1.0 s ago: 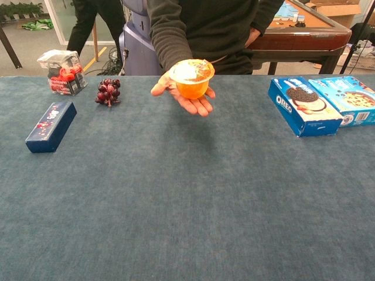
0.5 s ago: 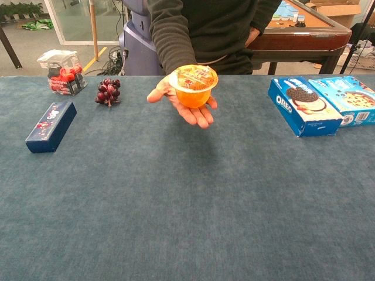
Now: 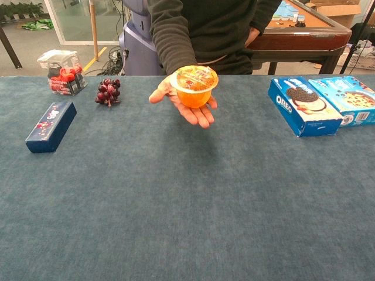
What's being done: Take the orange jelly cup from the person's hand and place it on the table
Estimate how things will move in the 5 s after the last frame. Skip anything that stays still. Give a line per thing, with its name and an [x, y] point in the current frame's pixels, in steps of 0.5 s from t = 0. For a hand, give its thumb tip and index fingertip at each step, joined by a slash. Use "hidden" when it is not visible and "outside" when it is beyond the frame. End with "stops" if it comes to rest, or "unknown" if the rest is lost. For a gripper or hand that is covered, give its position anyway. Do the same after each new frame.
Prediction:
orange jelly cup: [194, 86] [196, 83] [198, 83] [197, 82] [195, 81] [201, 76] [232, 47] [274, 74] [277, 111] [277, 126] [271, 124]
hand (human) on the left: [151, 100]/[195, 123] [152, 98]/[196, 120] [154, 98]/[198, 120] [153, 98]/[197, 119] [153, 98]/[197, 118] [158, 95]/[203, 113] [156, 88]/[201, 105] [150, 93]/[192, 111] [152, 88]/[193, 104] [145, 77]/[185, 91] [146, 82]/[166, 98]
right hand (five-fingered robot): outside [343, 112]/[306, 52] [268, 106]/[229, 43] [210, 100]/[176, 45] [191, 98]/[161, 54] [195, 91]/[178, 67] [224, 63]/[206, 35] [266, 91]/[247, 62] [271, 125]/[254, 103] [275, 138]/[251, 109] [301, 97]/[278, 55]

